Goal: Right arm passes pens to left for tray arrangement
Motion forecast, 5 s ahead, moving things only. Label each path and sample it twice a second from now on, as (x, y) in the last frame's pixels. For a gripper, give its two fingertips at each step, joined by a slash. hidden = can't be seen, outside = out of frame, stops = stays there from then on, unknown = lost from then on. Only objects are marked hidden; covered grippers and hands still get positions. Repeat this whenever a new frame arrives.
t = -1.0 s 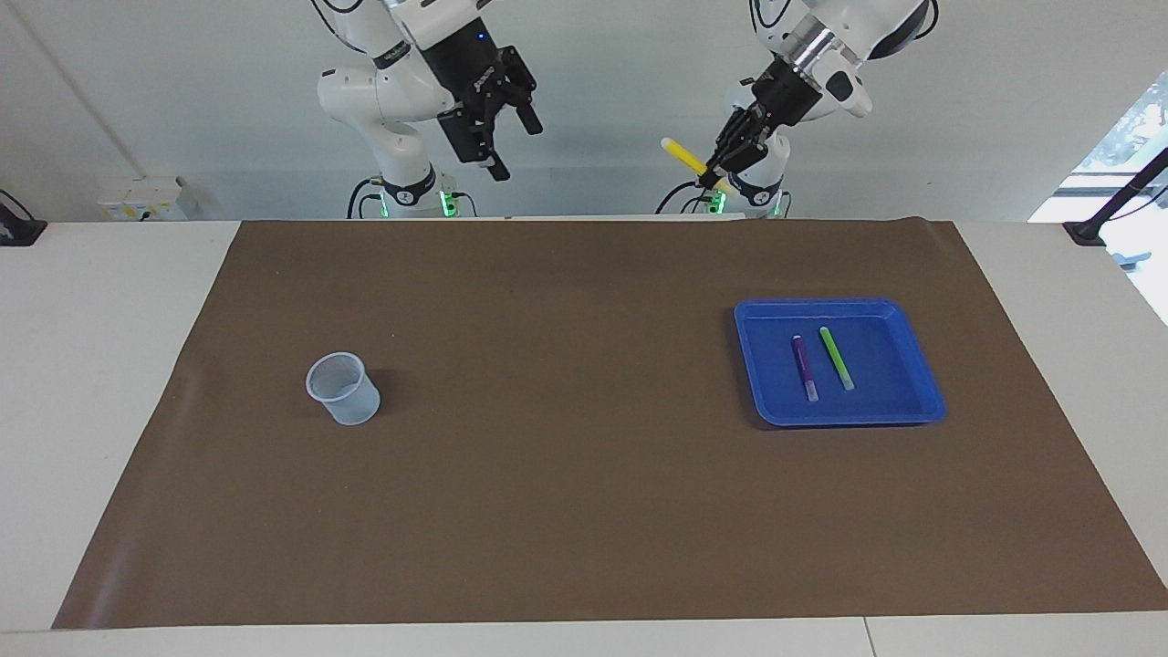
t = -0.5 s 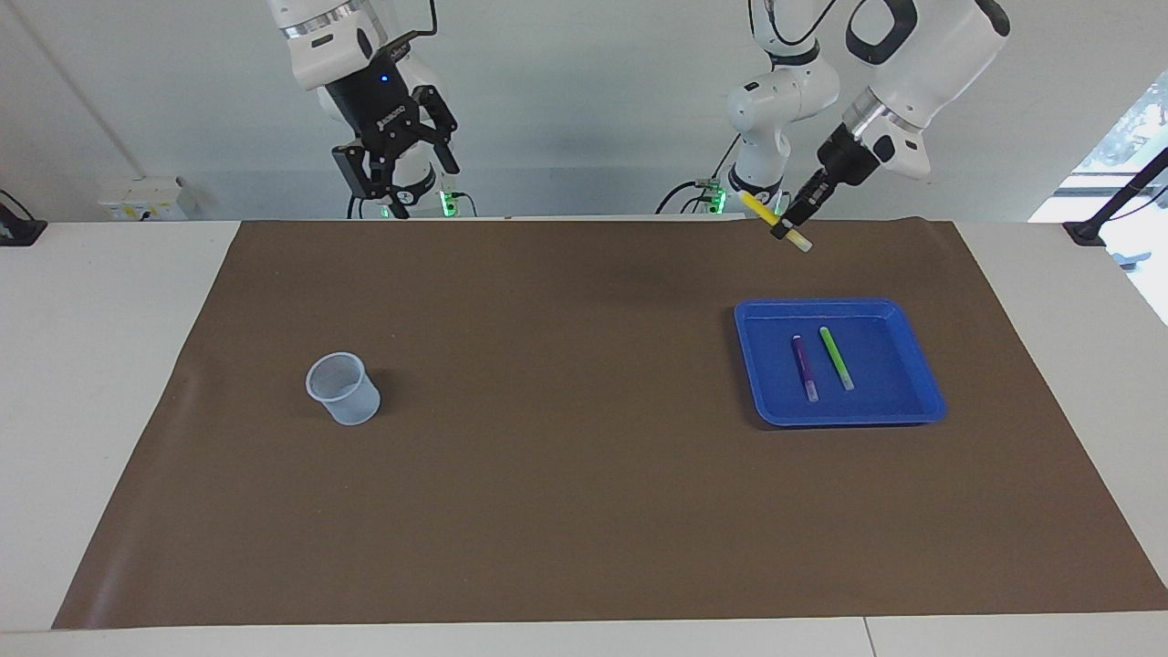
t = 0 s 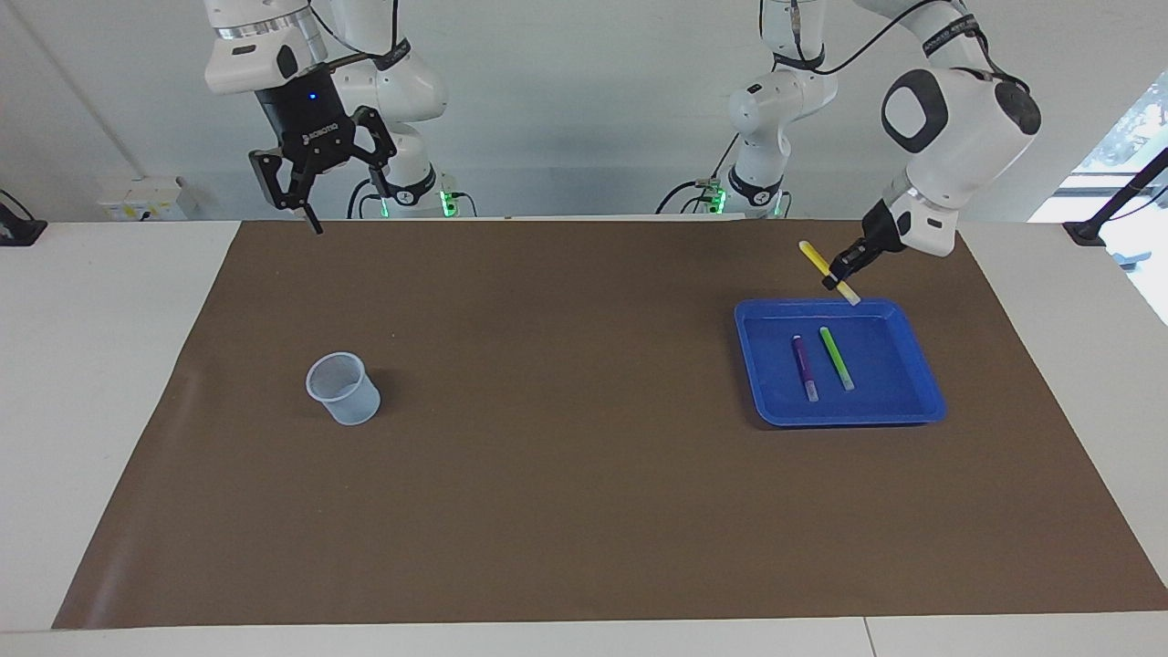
yellow pen: (829, 272) (863, 328) (871, 354) stops
robot's left gripper: (850, 323)/(858, 321) (870, 359)/(878, 357) (871, 361)/(884, 359) (860, 361)/(904, 354) (867, 350)/(916, 343) (862, 297)/(917, 287) (847, 230)/(903, 222) stops
robot's right gripper: (282, 245)/(355, 220) (241, 273)/(319, 261) (240, 262)/(312, 262) (253, 243)/(320, 250) (244, 238)/(309, 247) (245, 237)/(310, 245) stops

